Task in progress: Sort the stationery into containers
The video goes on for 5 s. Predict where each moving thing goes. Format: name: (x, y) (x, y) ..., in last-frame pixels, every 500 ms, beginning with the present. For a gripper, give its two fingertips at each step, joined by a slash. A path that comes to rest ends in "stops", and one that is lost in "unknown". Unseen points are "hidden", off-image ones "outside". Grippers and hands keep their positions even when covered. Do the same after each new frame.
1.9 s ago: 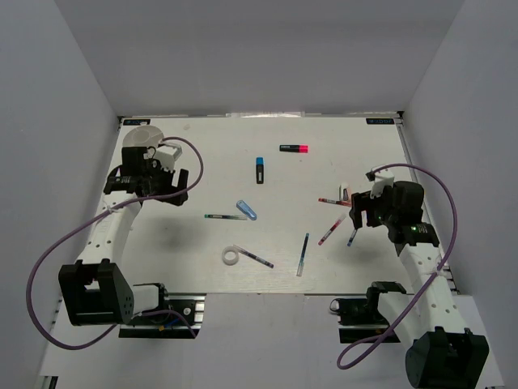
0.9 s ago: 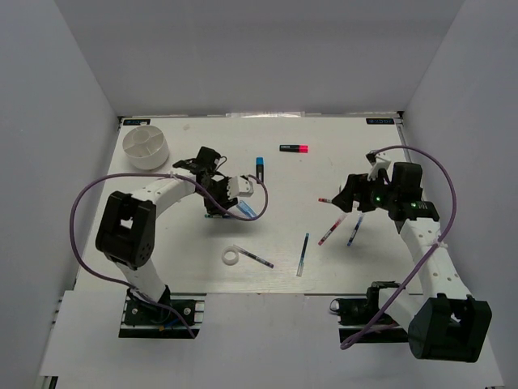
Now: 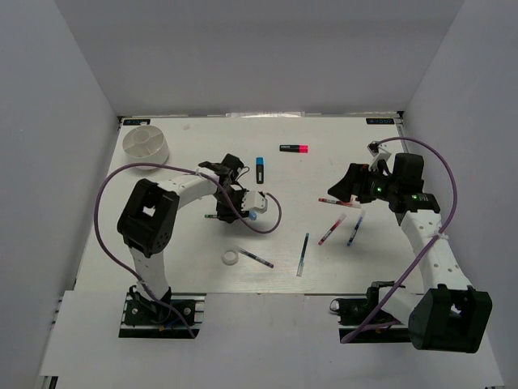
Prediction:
green pen: (225, 216) (225, 216) (226, 218) (231, 213) (213, 164) (169, 118) (145, 113) (133, 123) (135, 134) hidden hidden
robot's left gripper: (233, 213)/(232, 223) (242, 215)/(240, 224) (242, 220)/(242, 223) (247, 217)/(247, 220) (232, 155)/(234, 157) (163, 107)/(165, 107) (125, 91)/(127, 90) (122, 100)/(125, 99) (128, 120)/(135, 118) (151, 100)/(171, 105) (243, 212)/(244, 226)

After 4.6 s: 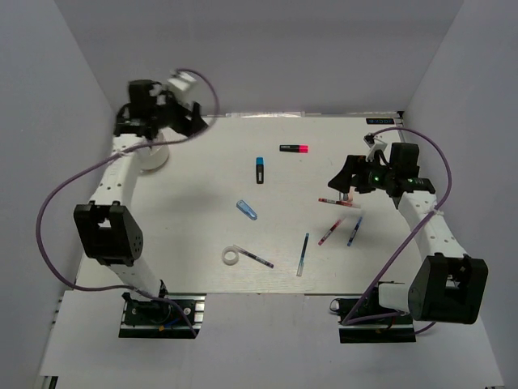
purple pen: (253, 256) (253, 256) (253, 256) hidden hidden hidden hidden (267, 230) (296, 216) (298, 218) (293, 222)
white tape roll: (230, 256) (230, 256) (230, 256) (230, 256) (230, 256) (230, 256) (218, 278) hidden hidden hidden hidden
robot's left gripper: (191, 113)/(207, 125) (241, 225)/(240, 239) (254, 236)/(251, 249) (254, 245)/(252, 257) (261, 254)/(258, 264) (268, 264)/(266, 269) (265, 268)/(265, 268) (277, 239)/(277, 240) (310, 232)/(310, 232) (312, 234)/(311, 234) (305, 238)/(305, 238)
robot's right gripper: (329, 183)/(347, 182) (336, 190)/(353, 191) (337, 191)/(354, 192) (337, 191)/(353, 192) (337, 191)/(353, 192) (337, 191)/(352, 192) (333, 178)/(344, 179) (309, 190)/(318, 188) (296, 205)/(301, 196) (294, 209)/(297, 201) (296, 214)/(296, 210)

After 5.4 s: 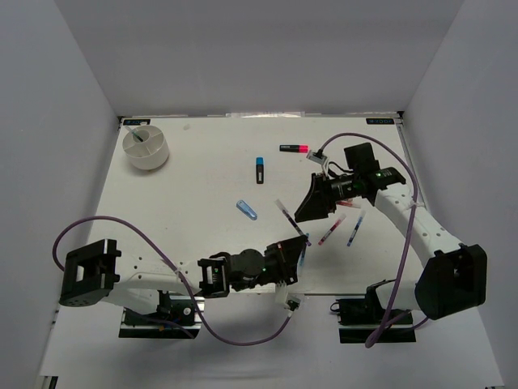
purple pen: (293, 222) (295, 223) (294, 220) (305, 162) (319, 161) (316, 166) (302, 178) (294, 182) (290, 183) (287, 185) (286, 187)
robot's left gripper: (306, 238)/(306, 238) (308, 239)/(308, 239) (314, 234)/(304, 238) (303, 224)/(298, 234) (289, 126)/(298, 136) (275, 136)/(280, 140) (273, 147)/(272, 148) (272, 154)/(272, 157) (273, 162)/(273, 165) (276, 168)/(276, 170) (277, 169)/(277, 170)
robot's right gripper: (294, 219)/(293, 215) (290, 223)/(290, 221) (288, 219)/(288, 219) (299, 161)/(299, 161) (315, 157)/(315, 157) (313, 161)/(313, 161) (297, 178)/(297, 177) (289, 178)/(289, 178) (283, 183)/(283, 183) (280, 183)/(280, 183) (279, 185)/(279, 184)

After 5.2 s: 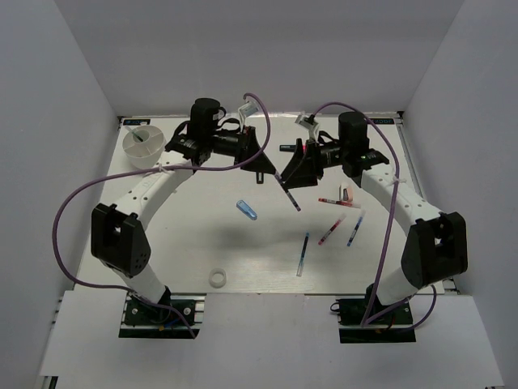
purple pen: (286, 188) (212, 131) (178, 122) (145, 113) (134, 119) (141, 131) (146, 135) hidden hidden hidden hidden
robot's left gripper: (275, 169)/(276, 170) (209, 125)/(211, 125) (126, 111)/(129, 110) (124, 109)/(127, 108) (129, 117)/(132, 116) (138, 126)/(148, 124) (168, 119)/(180, 127) (184, 132)/(194, 141) (188, 136)/(197, 145) (188, 141)/(198, 149) (199, 141)/(208, 149)
robot's right gripper: (282, 185)/(278, 179) (299, 162)/(305, 155) (306, 173)/(316, 162) (306, 177)/(315, 166) (307, 180)/(316, 172) (315, 200)/(319, 199) (307, 227)/(307, 208) (313, 241)/(302, 231) (312, 252)/(302, 245) (306, 251)/(302, 249) (298, 252)/(298, 252)

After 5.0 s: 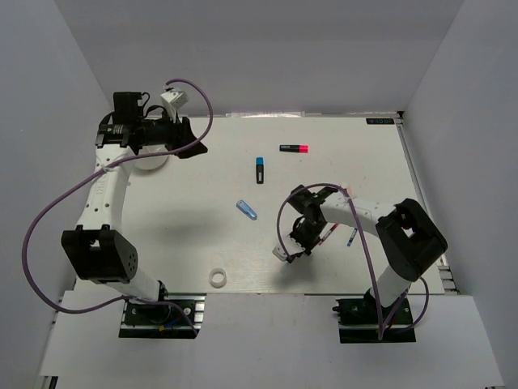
light blue pen: (296, 249) (266, 213) (256, 194) (256, 192) (255, 193) (253, 194) (234, 181) (173, 140) (136, 119) (136, 127) (138, 133)
robot's left gripper: (199, 141)/(208, 149) (219, 159)/(223, 162) (230, 178)/(233, 179) (234, 179)/(238, 179) (235, 180)/(239, 180) (237, 180)/(239, 180) (232, 179)/(233, 179) (159, 118)/(161, 118) (129, 117)/(132, 116) (125, 117)/(128, 117) (130, 124)/(139, 123)
robot's right gripper: (298, 252)/(298, 252) (268, 210)/(268, 210) (260, 198)/(260, 198) (258, 195)/(258, 195) (257, 196)/(257, 196) (255, 196)/(255, 196) (253, 200)/(257, 188) (272, 181)/(278, 168) (277, 183)/(284, 172) (280, 187)/(287, 177) (287, 184)/(295, 176)

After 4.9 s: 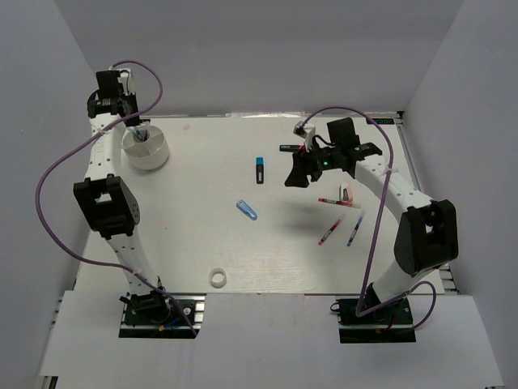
orange-red pen: (339, 203) (339, 203) (339, 203) (339, 203) (339, 203) (339, 203) (340, 202) (338, 193) (320, 166) (302, 138) (291, 140)
robot's left gripper: (131, 122)/(135, 122) (136, 122)/(147, 121) (175, 139)/(185, 143) (188, 149)/(198, 153) (194, 151)/(203, 156) (197, 151)/(206, 156) (198, 151)/(207, 157) (199, 145)/(208, 150) (218, 143)/(223, 145) (231, 142)/(235, 148) (261, 173)/(262, 184)
robot's right gripper: (285, 183)/(292, 175) (300, 187)/(308, 181) (328, 198)/(330, 196) (329, 188)/(331, 183) (332, 196)/(334, 190) (334, 204)/(336, 196) (336, 203)/(336, 202) (332, 189)/(332, 188) (294, 140)/(294, 140) (298, 123)/(298, 123) (285, 144)/(285, 144)

